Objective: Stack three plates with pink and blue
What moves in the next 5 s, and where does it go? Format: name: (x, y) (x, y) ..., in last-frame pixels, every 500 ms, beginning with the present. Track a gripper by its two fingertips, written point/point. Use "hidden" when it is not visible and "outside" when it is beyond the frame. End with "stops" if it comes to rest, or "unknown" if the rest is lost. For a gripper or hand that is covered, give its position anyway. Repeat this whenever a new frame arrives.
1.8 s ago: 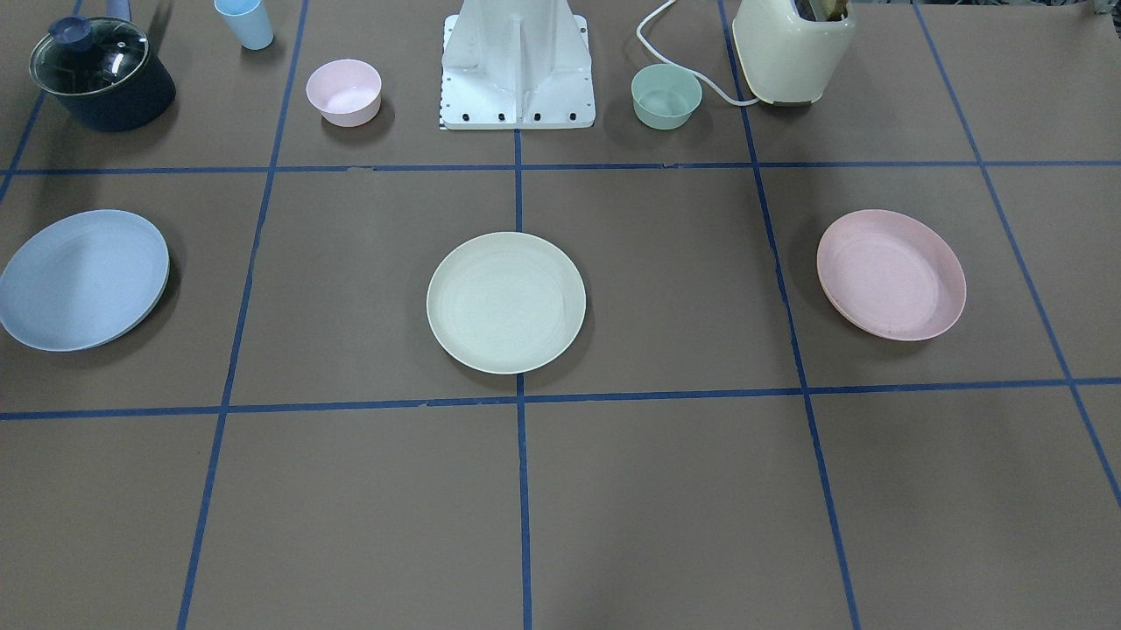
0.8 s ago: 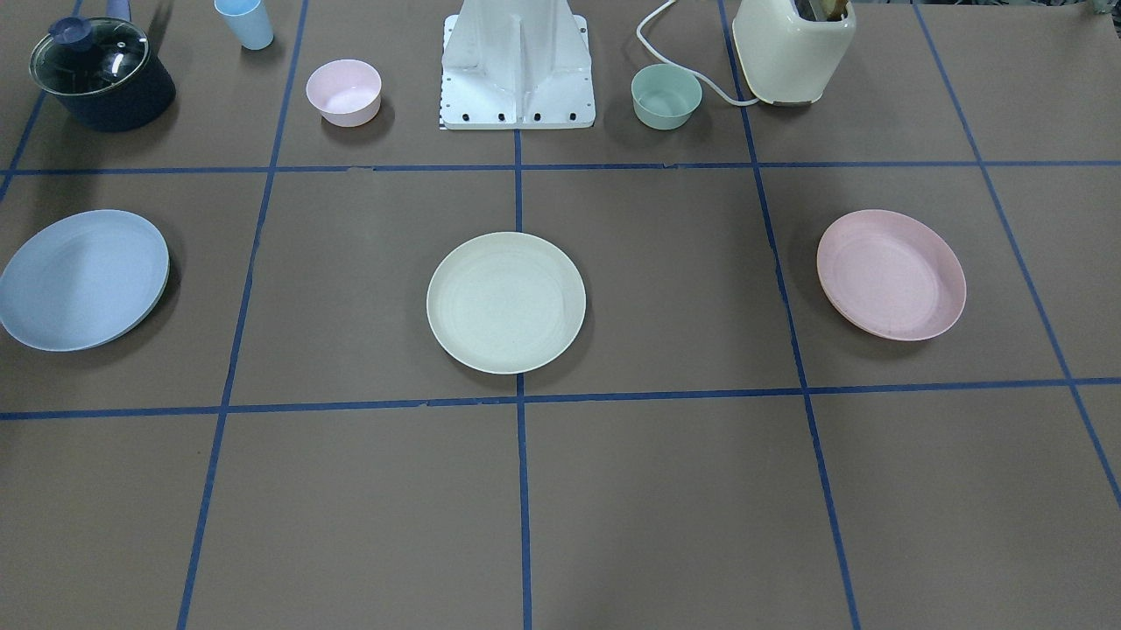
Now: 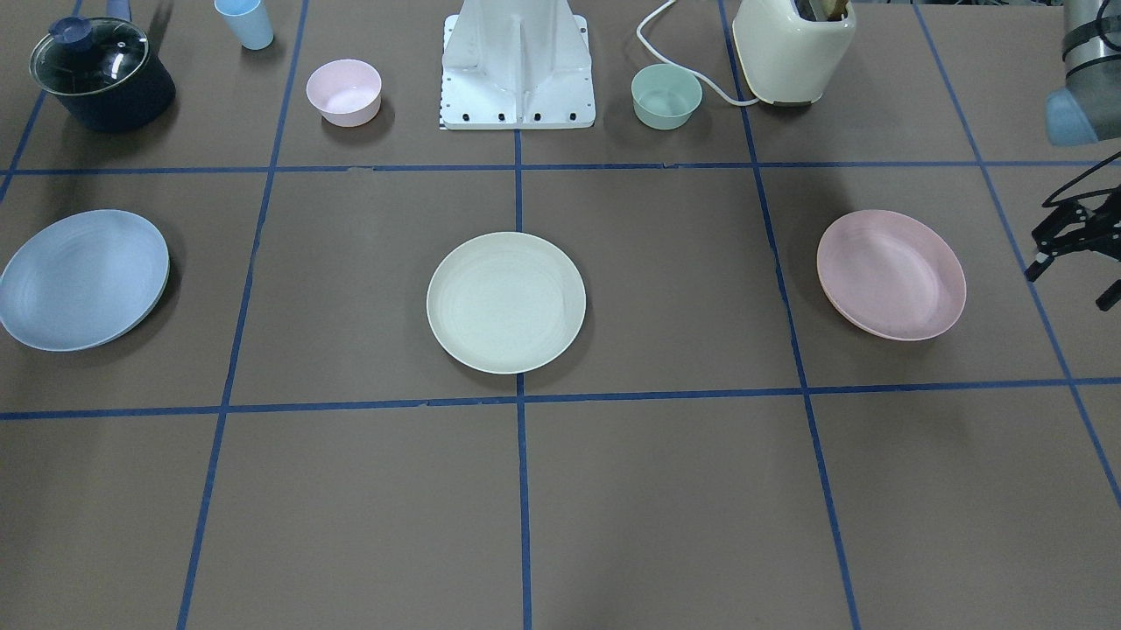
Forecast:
pink plate: (892, 275) (892, 275) (887, 269) (883, 263) (878, 256) (773, 258) (655, 260) (551, 264) (526, 277) (506, 289) (504, 295)
robot's left gripper: (1101, 305)/(1035, 277) (1010, 300)/(959, 281) (968, 292)/(929, 278) (946, 284)/(943, 282) (944, 273)/(941, 272) (925, 268)/(922, 266) (774, 264)/(771, 263) (624, 284)/(621, 283) (593, 288)/(591, 288) (588, 293)/(585, 292) (599, 298)/(568, 293)

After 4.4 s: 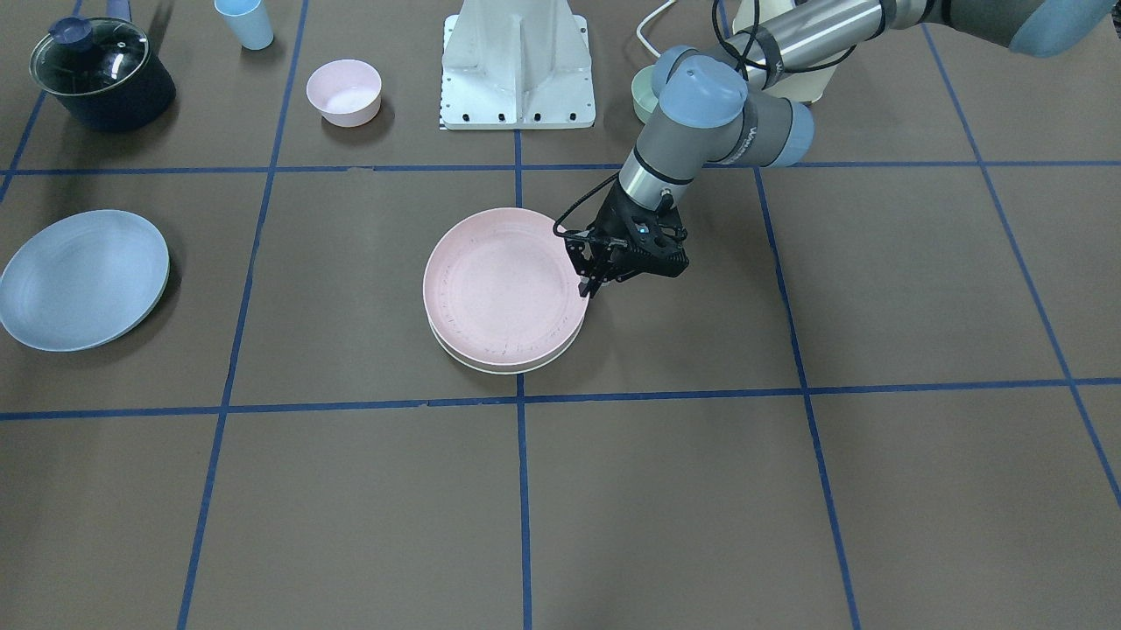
blue plate: (82, 280) (82, 280) (82, 280) (82, 280) (82, 280) (82, 280) (90, 282) (122, 288) (180, 296) (293, 306) (406, 297)
robot's left gripper: (589, 290)/(586, 290) (593, 299)/(574, 296) (651, 275)/(592, 257) (800, 256)/(734, 227) (875, 262)/(804, 230) stops
robot's right gripper: outside outside outside outside outside (32, 256)/outside (35, 261)/(4, 264) (44, 279)/(39, 280) (113, 309)/(110, 310) (259, 322)/(256, 322) (375, 278)/(372, 278)

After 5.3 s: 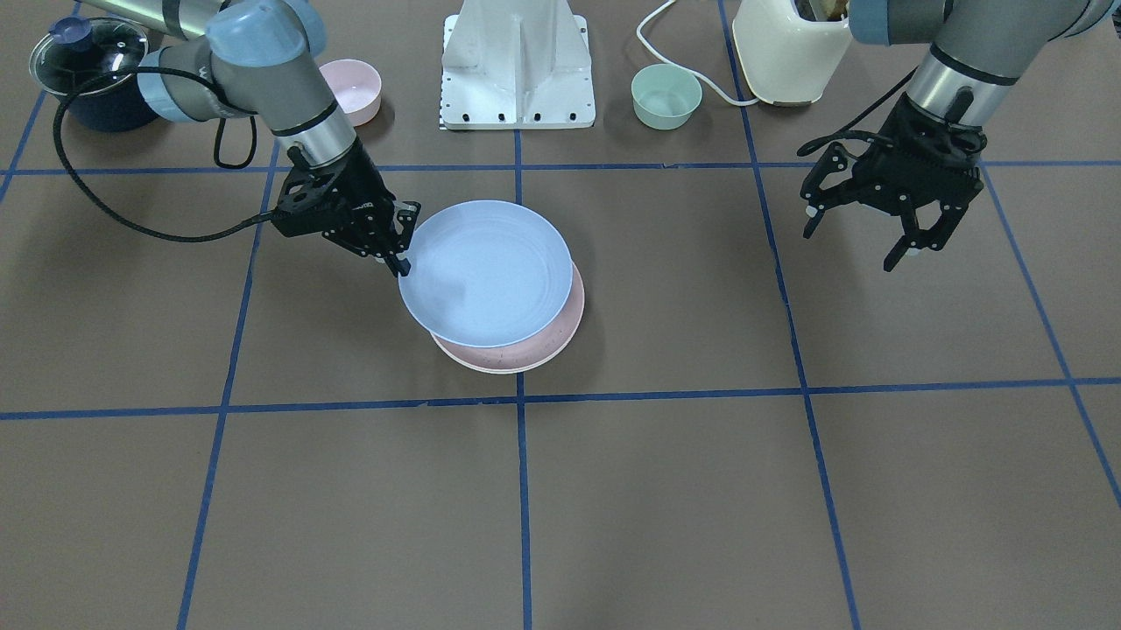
blue plate: (485, 273) (494, 287) (503, 299) stops
robot's left gripper: (882, 265)/(810, 234) (883, 265)/(811, 235) (884, 266)/(812, 236) (949, 267)/(873, 241) outside/(1056, 216) outside outside outside outside stops
robot's right gripper: (418, 268)/(415, 268) (431, 277)/(427, 278) (445, 304)/(394, 306) (299, 322)/(218, 324) outside outside outside stops

